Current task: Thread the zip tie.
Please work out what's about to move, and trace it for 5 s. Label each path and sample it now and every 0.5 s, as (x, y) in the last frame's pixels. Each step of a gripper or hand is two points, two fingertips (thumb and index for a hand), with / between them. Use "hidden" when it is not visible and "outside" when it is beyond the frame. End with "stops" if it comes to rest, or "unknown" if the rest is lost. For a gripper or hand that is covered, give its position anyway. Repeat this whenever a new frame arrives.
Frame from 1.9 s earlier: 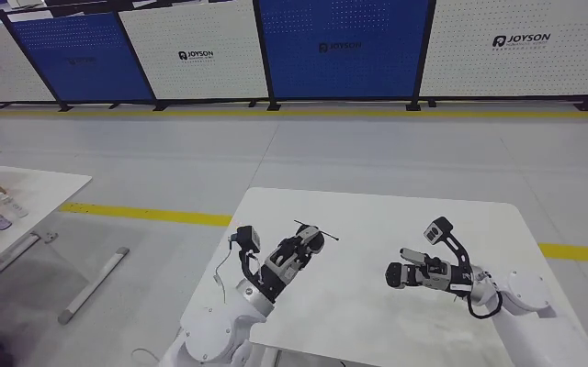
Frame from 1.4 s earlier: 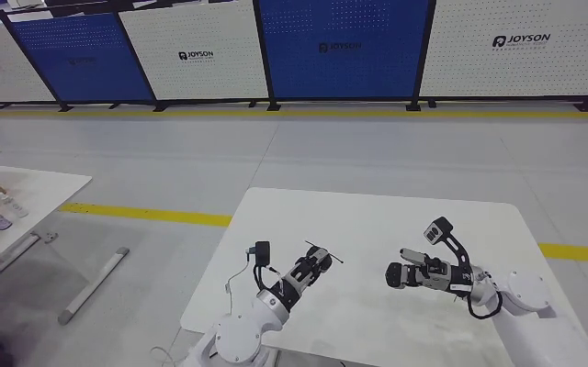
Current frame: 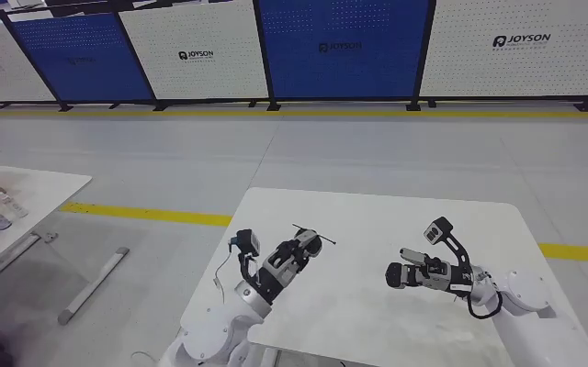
black zip tie: (314, 234) (316, 244) (317, 254) (319, 263) (315, 264) (314, 251) (308, 245) (312, 249) (316, 257) (319, 263) (319, 263)
robot's left gripper: (315, 230)/(315, 229) (312, 233)/(312, 232) (330, 265)/(330, 265) (321, 260)/(321, 260) (315, 265)/(315, 265) (317, 245)/(316, 245) (306, 235)/(306, 235) (316, 249)/(316, 248) (320, 260)/(320, 260) stops
robot's right gripper: (403, 251)/(385, 275) (403, 251)/(385, 275) (403, 251)/(385, 275) (403, 251)/(385, 275) (403, 251)/(385, 275) (403, 251)/(385, 275) (403, 251)/(385, 275) (403, 251)/(385, 275) (403, 251)/(385, 275) (403, 251)/(385, 275) (409, 241)/(417, 266)

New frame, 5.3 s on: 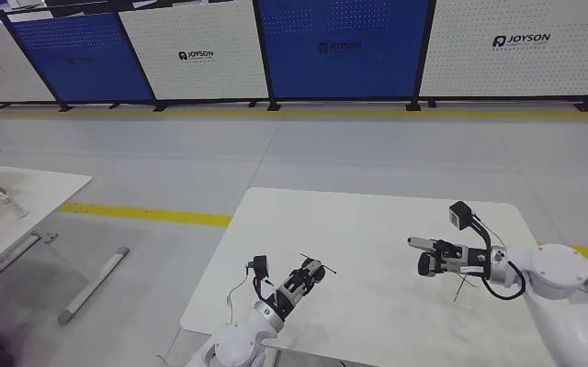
robot's right gripper: (409, 240)/(417, 265) (432, 247)/(462, 275) (438, 246)/(474, 277) (440, 248)/(483, 276) (437, 253)/(485, 276) (435, 259)/(485, 278) (445, 266)/(478, 279) (444, 275)/(473, 285) (444, 278)/(468, 287) (444, 280)/(468, 288) (454, 285)/(455, 286)

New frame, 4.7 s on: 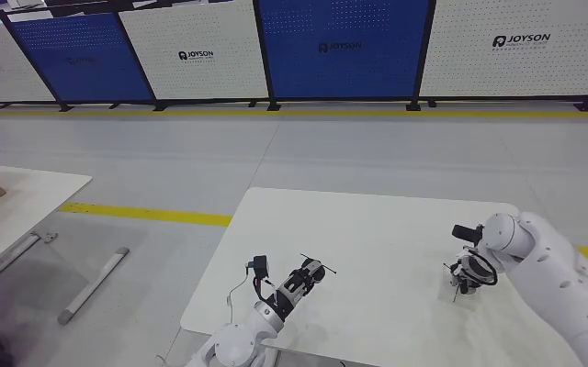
black zip tie: (319, 263) (319, 263) (319, 263) (319, 263) (319, 263) (319, 263) (319, 263) (324, 265) (331, 266) (330, 263) (325, 257)
black zip tie: (460, 285) (458, 284) (463, 274) (464, 272) (455, 260) (451, 261) (434, 253) stops
robot's left gripper: (320, 260)/(320, 259) (320, 260)/(320, 259) (320, 260)/(320, 259) (320, 260)/(320, 259) (320, 260)/(320, 259) (320, 260)/(320, 259) (320, 260)/(320, 259) (320, 260)/(320, 259) (328, 260)/(328, 260) (335, 264)/(336, 263) (328, 255)/(328, 255)
robot's right gripper: (449, 283)/(462, 288) (453, 284)/(454, 284) (459, 274)/(460, 274) (460, 271)/(460, 271) (453, 260)/(453, 260) (447, 261)/(447, 261) (432, 249)/(433, 249) (426, 250)/(426, 250) stops

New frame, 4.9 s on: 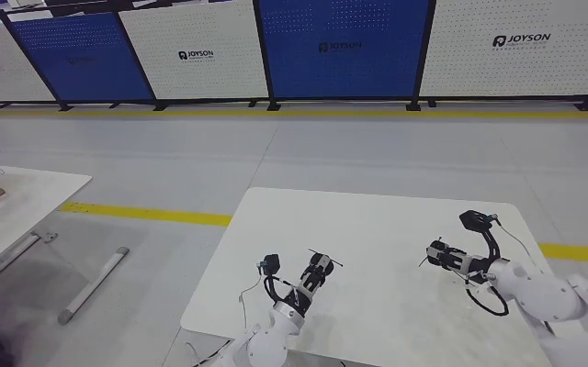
black zip tie: (430, 251) (430, 251) (407, 249) (406, 249) (376, 251) (376, 251) (376, 251) (376, 251) (376, 251) (376, 251) (383, 247)
robot's left gripper: (327, 254)/(327, 254) (328, 255)/(328, 255) (328, 255)/(328, 255) (328, 255)/(328, 255) (328, 255)/(328, 255) (328, 255)/(328, 255) (338, 265)/(338, 264) (336, 263)/(336, 263) (329, 259)/(329, 259) (334, 263)/(334, 263) (334, 263)/(334, 263)
robot's right gripper: (426, 250)/(426, 250) (426, 250)/(426, 250) (403, 245)/(404, 245) (402, 246)/(402, 246) (373, 247)/(373, 248) (372, 248)/(372, 248) (372, 248)/(372, 248) (372, 248)/(372, 248) (372, 248)/(372, 248) (372, 248)/(372, 248) (379, 242)/(379, 242)

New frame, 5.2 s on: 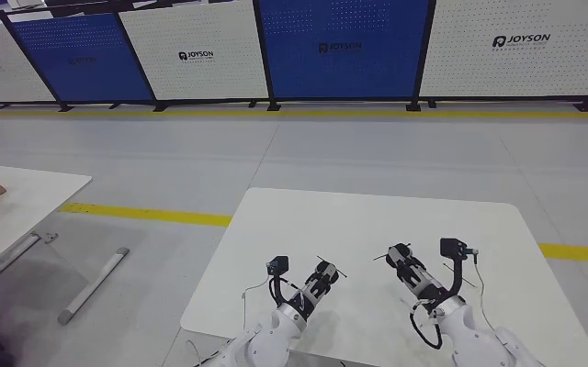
black zip tie: (392, 252) (390, 258) (392, 267) (394, 275) (388, 280) (384, 283) (382, 282) (378, 279) (374, 277) (374, 273) (375, 270)
robot's right gripper: (388, 247)/(388, 247) (387, 253)/(387, 253) (391, 261)/(391, 261) (390, 269)/(390, 269) (387, 275)/(387, 275) (381, 277)/(381, 277) (382, 277)/(382, 277) (374, 273)/(375, 273) (369, 271)/(369, 271) stops

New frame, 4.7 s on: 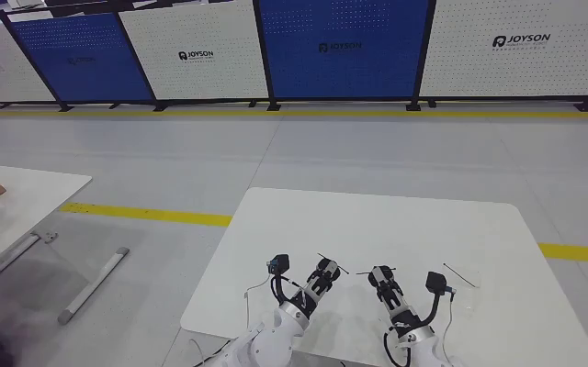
black zip tie: (376, 271) (374, 270) (373, 270) (371, 270) (367, 270) stops

